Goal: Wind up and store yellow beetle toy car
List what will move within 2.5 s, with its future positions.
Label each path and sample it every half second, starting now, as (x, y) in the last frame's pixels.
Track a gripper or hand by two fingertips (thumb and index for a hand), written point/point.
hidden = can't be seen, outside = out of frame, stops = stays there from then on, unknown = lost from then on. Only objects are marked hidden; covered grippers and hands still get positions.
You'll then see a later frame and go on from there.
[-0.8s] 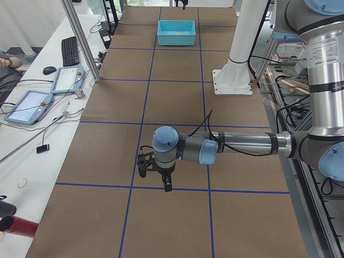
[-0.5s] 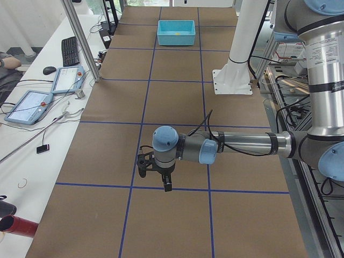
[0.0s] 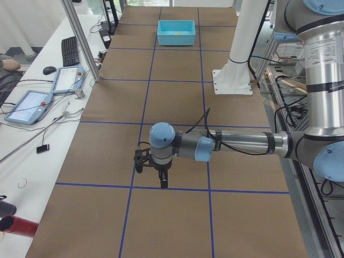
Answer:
seated person's hand: outside outside (16, 64)/(12, 70) (19, 65)/(16, 71) (24, 66)/(23, 73) (28, 67)/(30, 74)
robot's left gripper: (163, 185)/(161, 167) (157, 185)/(157, 167) (150, 184)/(150, 166) stops
robot's right gripper: outside outside (175, 3)/outside (172, 5)/(174, 1) (170, 6)/(171, 1) (170, 6)/(171, 1)

